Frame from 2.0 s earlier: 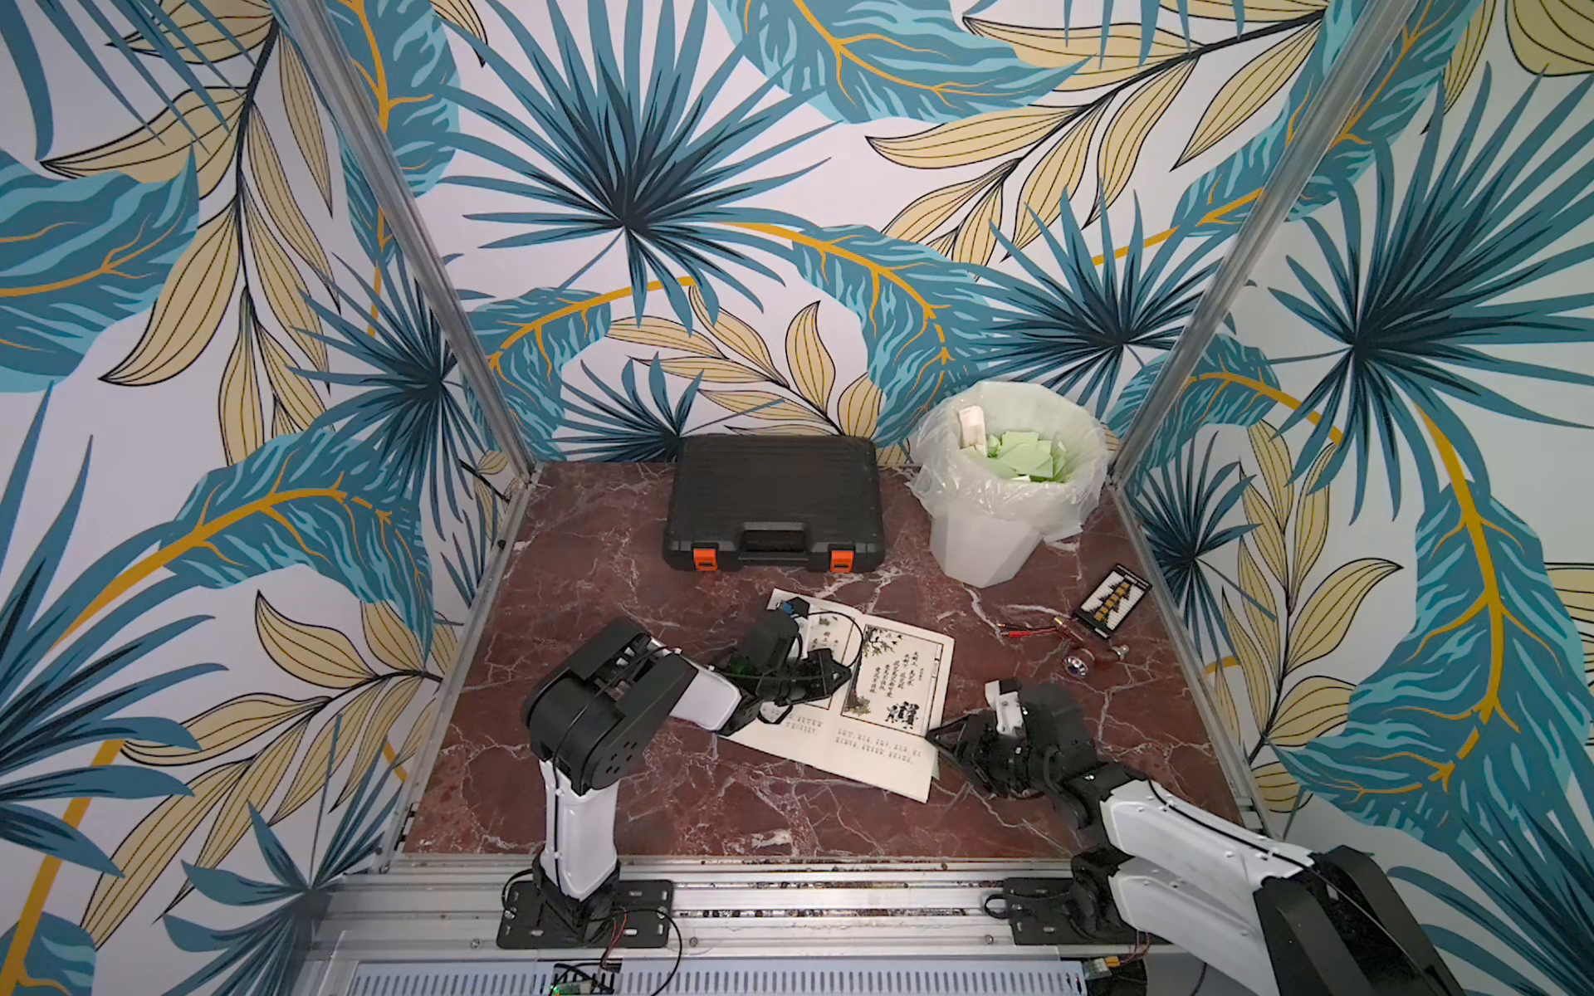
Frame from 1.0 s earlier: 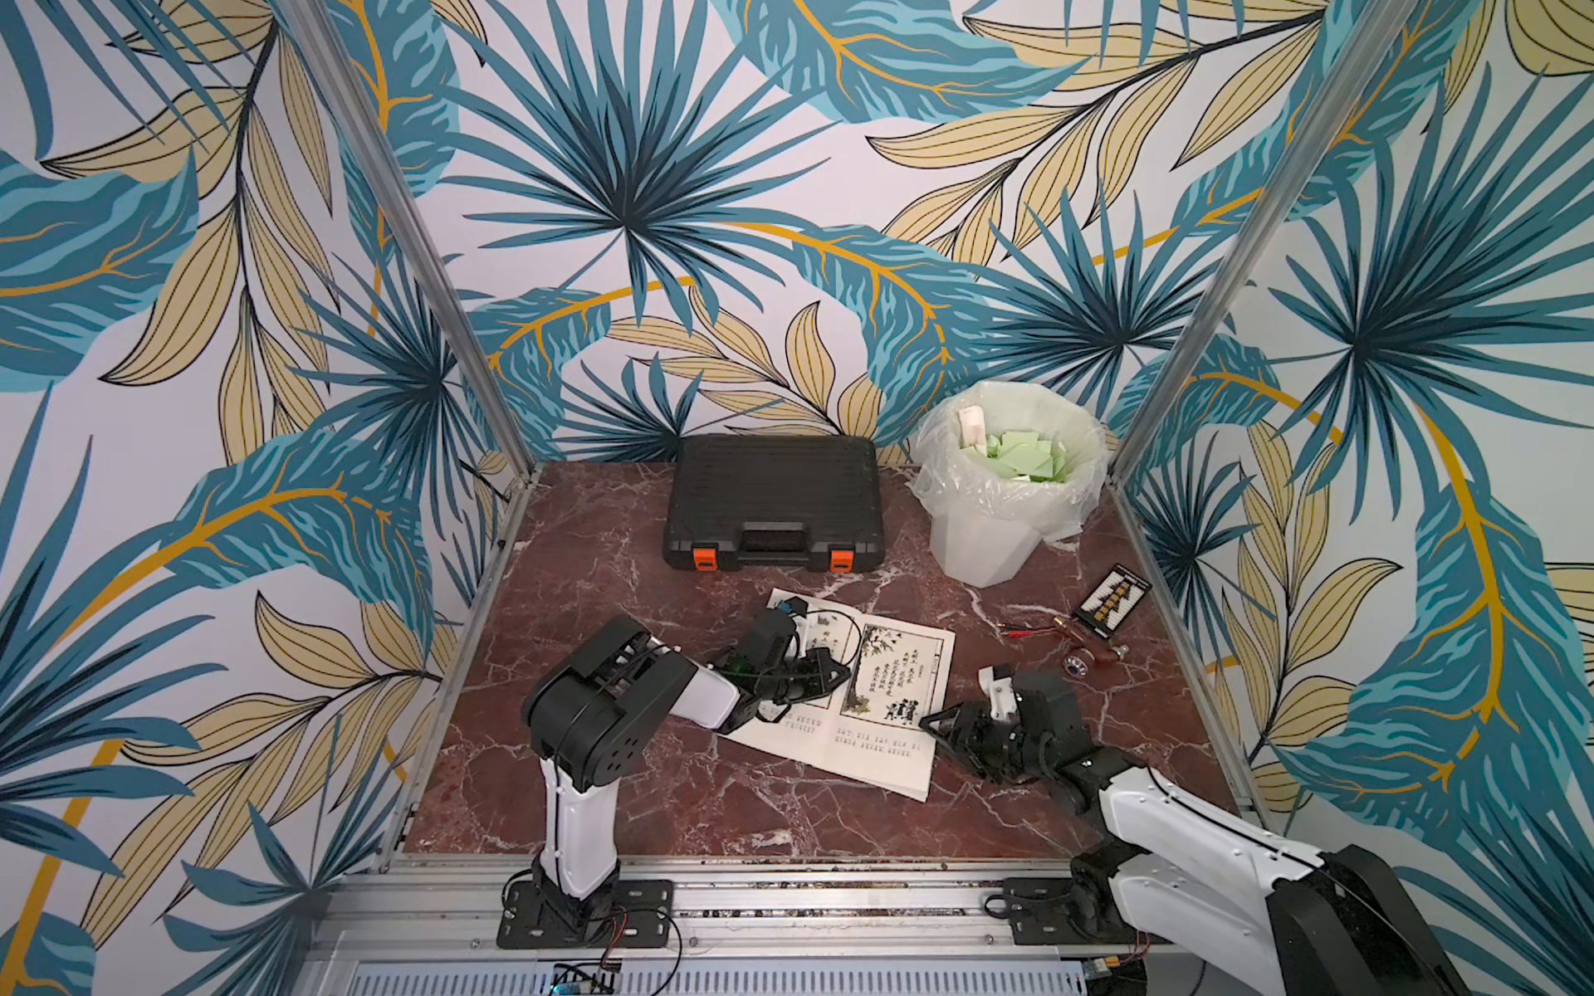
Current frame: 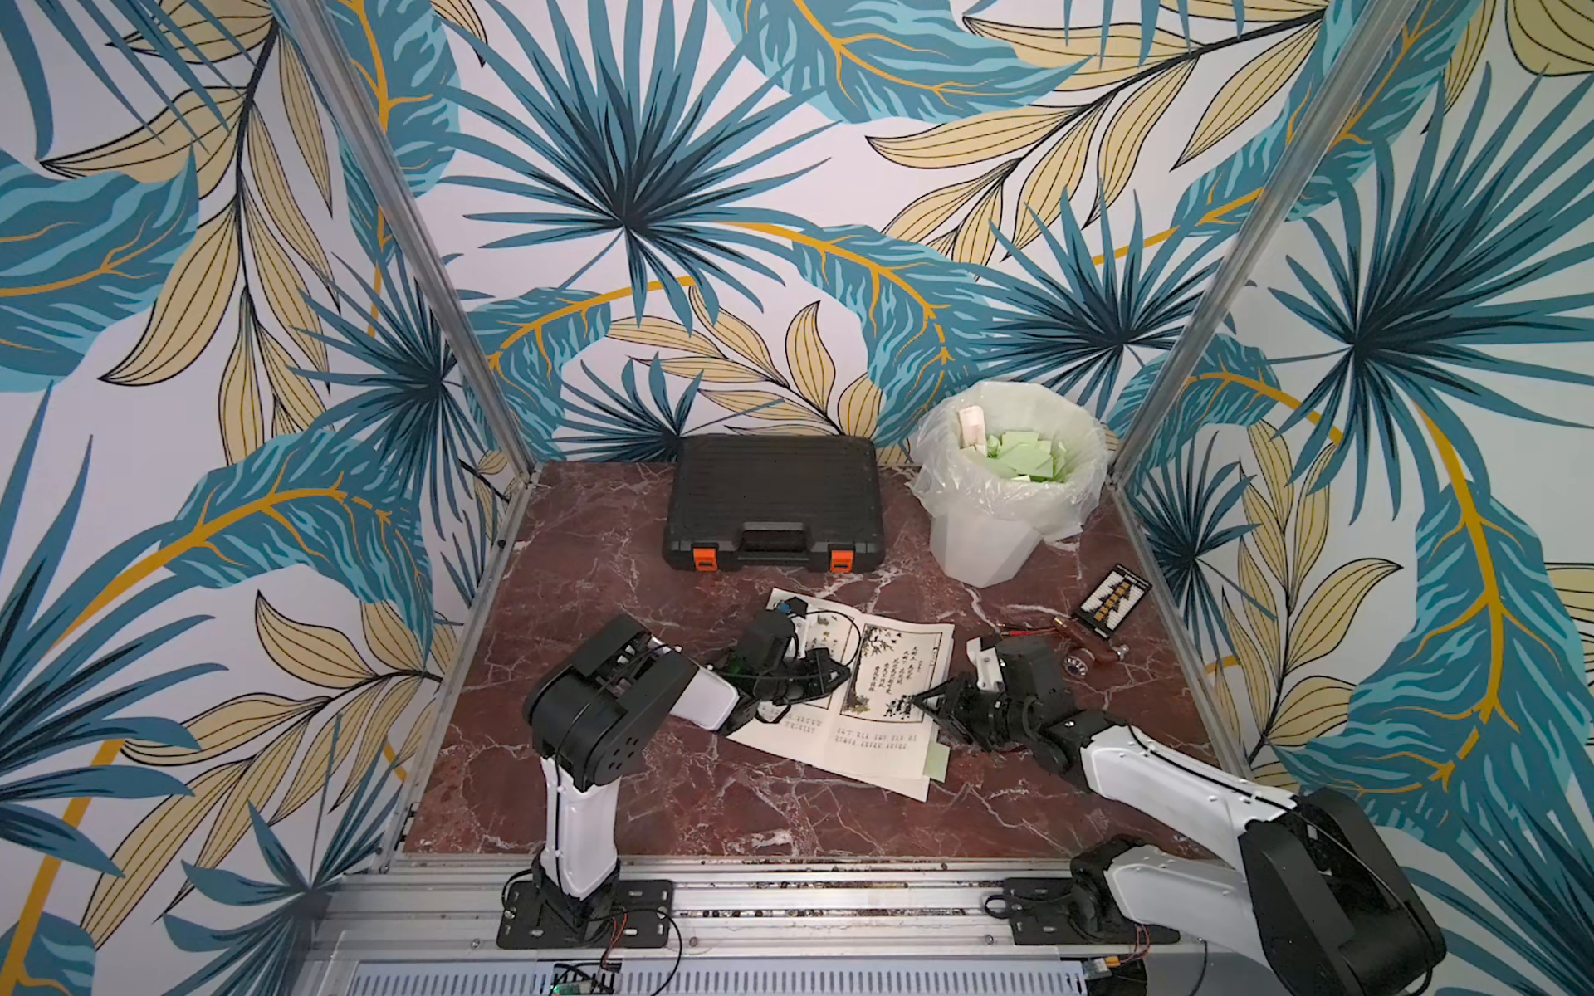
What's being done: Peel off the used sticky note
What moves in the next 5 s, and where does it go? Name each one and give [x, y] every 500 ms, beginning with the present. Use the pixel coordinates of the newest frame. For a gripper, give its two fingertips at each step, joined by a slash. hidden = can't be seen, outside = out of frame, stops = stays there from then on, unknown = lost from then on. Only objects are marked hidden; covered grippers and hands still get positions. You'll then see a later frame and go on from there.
illustrated paper book: [842, 695] [842, 690] [840, 680] [823, 666] [810, 665] [801, 663] [789, 657] [788, 655] [778, 651] stops
green sticky note: [924, 757] [924, 750] [924, 743] [898, 726] [887, 720] [881, 723] [868, 725] [863, 727] [843, 725] stops
left gripper: [849, 677]/[847, 667] [847, 684]/[845, 674] [831, 692]/[830, 679] [825, 743]/[846, 717] [862, 717]/[886, 668] [883, 692]/[893, 642] [891, 677]/[891, 627] [886, 677]/[888, 625] [820, 686]/[828, 638] [762, 695]/[762, 657] [720, 688]/[713, 652]
right gripper: [912, 702]/[914, 695] [901, 682]/[903, 675] [881, 664]/[883, 656] [847, 646]/[849, 639] [847, 636]/[849, 628] [850, 635]/[853, 627] [854, 634]/[857, 626] [870, 629]/[875, 615] [863, 633]/[868, 622] [819, 650]/[824, 640] [806, 665]/[811, 657]

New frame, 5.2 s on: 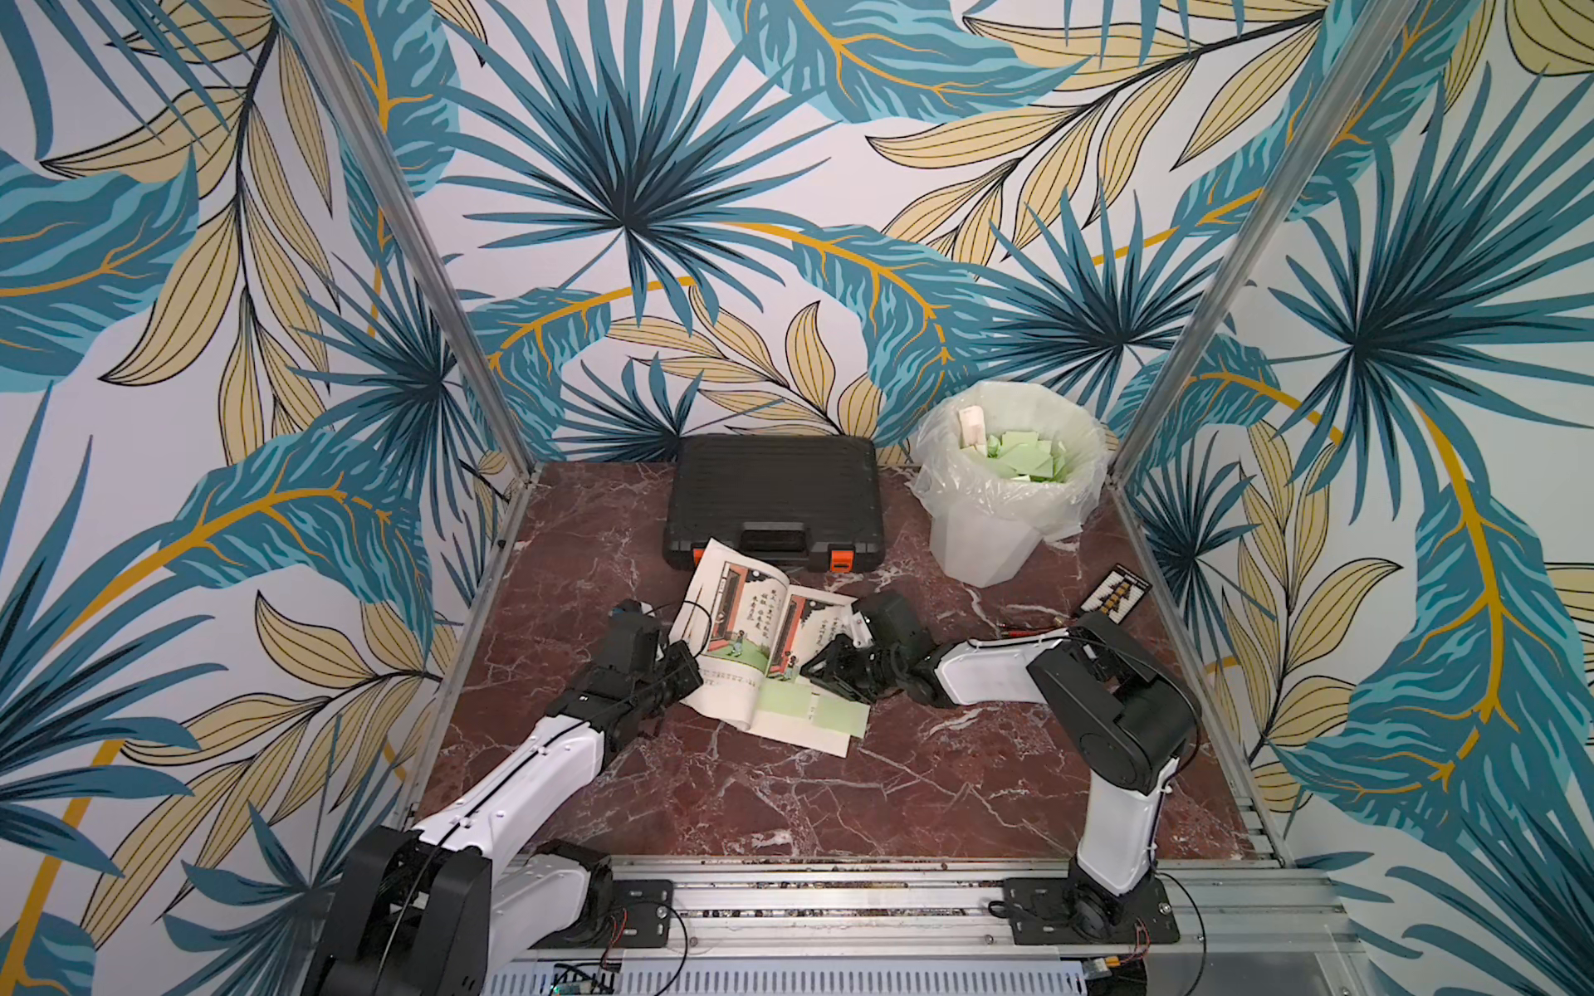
illustrated paper book: [770, 650] [770, 664] [768, 666] [779, 671] [790, 677] stops
green sticky note: [787, 697] [795, 703] [802, 701] [815, 706] [822, 713] stops
green sticky note: [839, 712] [849, 710] [842, 691] [860, 699] [877, 714] [884, 722] stops
left gripper: [700, 685]/[690, 650] [696, 704]/[688, 676] [702, 714]/[697, 690] [711, 713]/[707, 691] [719, 712]/[715, 690] [735, 706]/[732, 685] [784, 676]/[780, 664] [817, 689]/[814, 679] stops
right gripper: [800, 672]/[804, 665] [825, 676]/[830, 669] [819, 631]/[824, 623] [807, 628]/[812, 618] [800, 647]/[804, 638] [794, 657]/[797, 650] [795, 658]/[797, 650] [801, 661]/[804, 653] [828, 671]/[831, 664] [844, 692]/[847, 684] [841, 706]/[843, 699]

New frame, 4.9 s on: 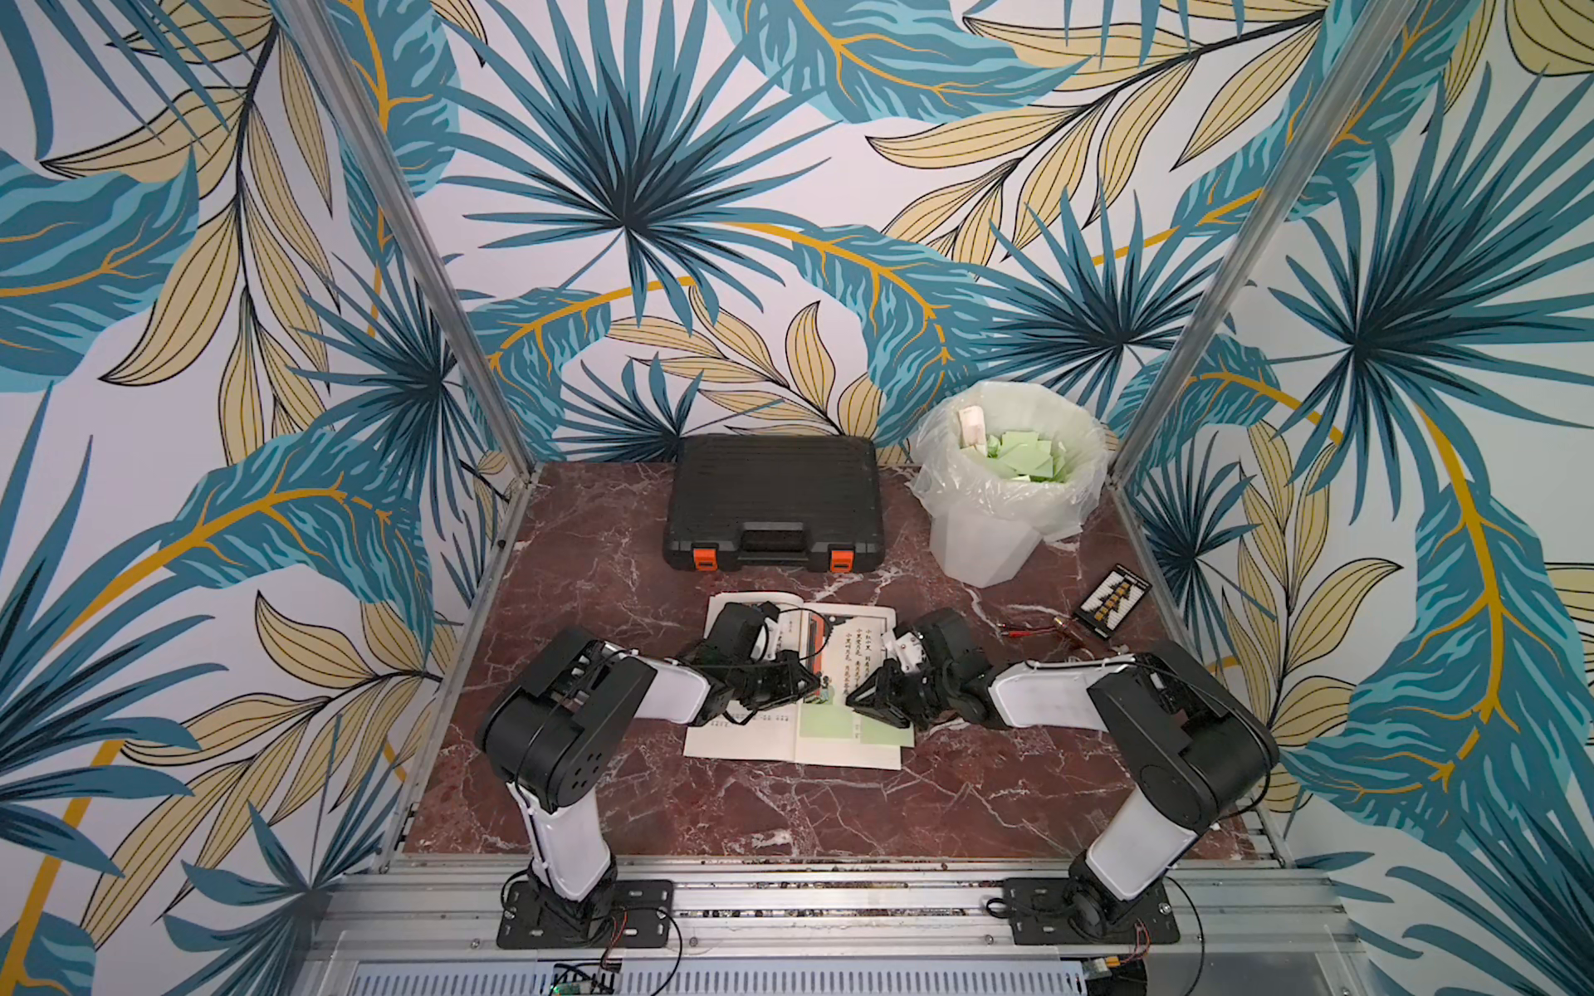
green sticky note: [827, 720] [827, 720] [827, 720] [827, 720] [827, 720] [827, 720] [831, 719] [853, 685] [928, 520] [995, 432] [1013, 430]
right gripper: [844, 705]/[847, 697] [832, 710]/[834, 702] [814, 712]/[817, 705] [807, 710]/[810, 702] [806, 708]/[808, 700] [812, 710]/[814, 703] [827, 711]/[830, 704] [866, 674]/[868, 669] [952, 518]/[955, 510] [1016, 426]/[1019, 418] [1028, 427]/[1031, 419]

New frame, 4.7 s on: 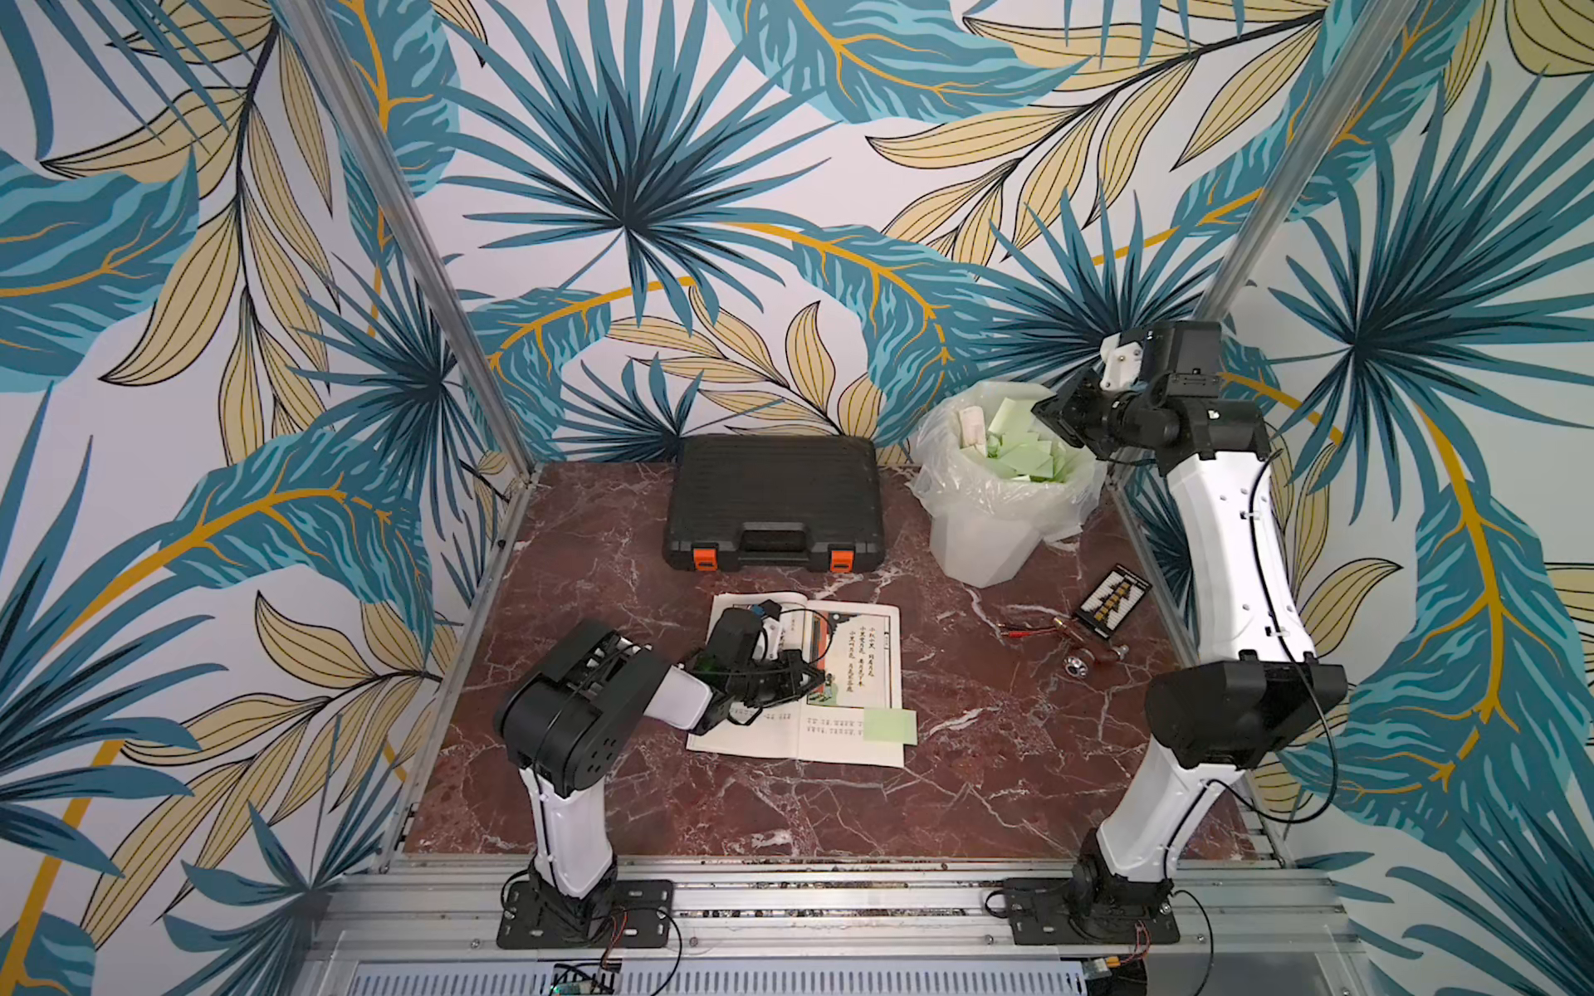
green sticky note: [889, 727] [889, 727] [889, 727] [889, 727] [889, 725] [889, 723] [889, 722] [896, 718] [913, 684] [946, 597] [1000, 448]
right gripper: [1031, 411]/[1034, 403] [1026, 438]/[1030, 429] [1016, 483]/[1021, 473] [945, 664]/[952, 652] [908, 729]/[919, 714] [902, 728]/[909, 718] [903, 725]/[908, 717] [910, 719]/[915, 713] [924, 686]/[929, 679] [956, 600]/[961, 593] [1013, 453]/[1015, 445]

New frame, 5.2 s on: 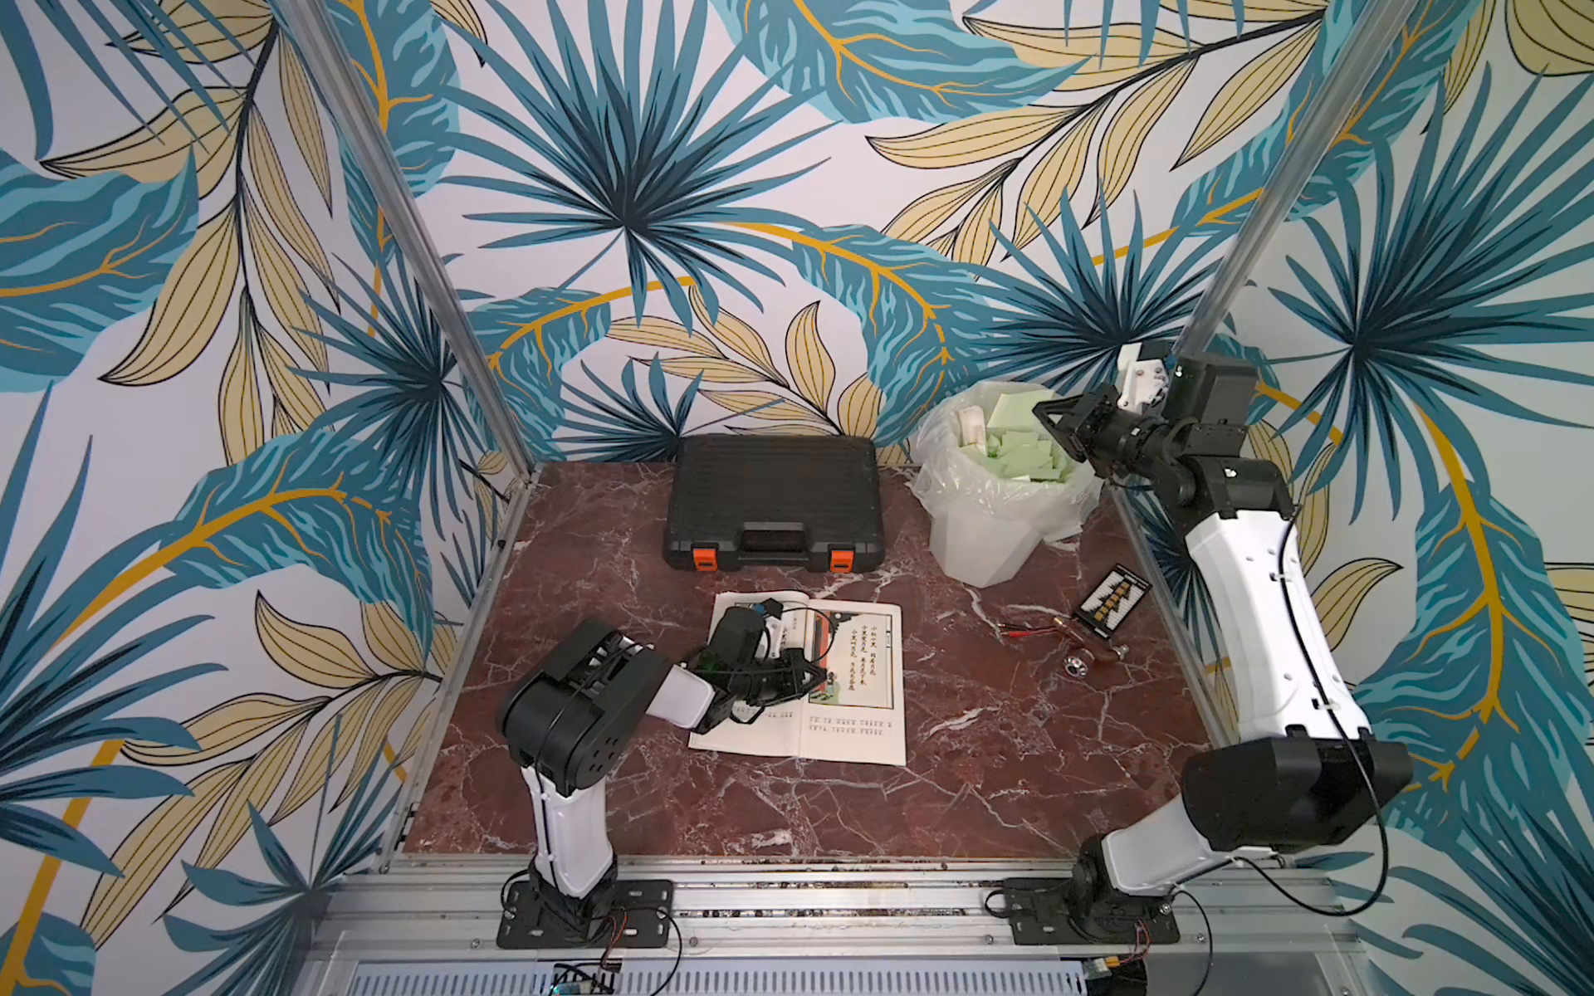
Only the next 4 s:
illustrated paper book: [802, 680] [802, 680] [801, 680] [793, 679] [766, 667] [742, 667] stops
green sticky note: [1019, 411] [1022, 449] stops
left gripper: [827, 680]/[824, 670] [827, 680]/[824, 670] [826, 680]/[823, 670] [818, 678]/[816, 668] [799, 655]/[791, 645] [719, 625]/[666, 608] [668, 632]/[565, 645] [671, 623]/[577, 629] [675, 615]/[588, 615]
right gripper: [1031, 411]/[1034, 403] [1033, 416]/[1047, 393] [1040, 431]/[1057, 407] [1048, 508]/[1070, 490] [1039, 623]/[1049, 597] [1044, 662]/[1062, 630] [1044, 665]/[1079, 627] [1023, 639]/[1084, 621] [1004, 615]/[1088, 615]

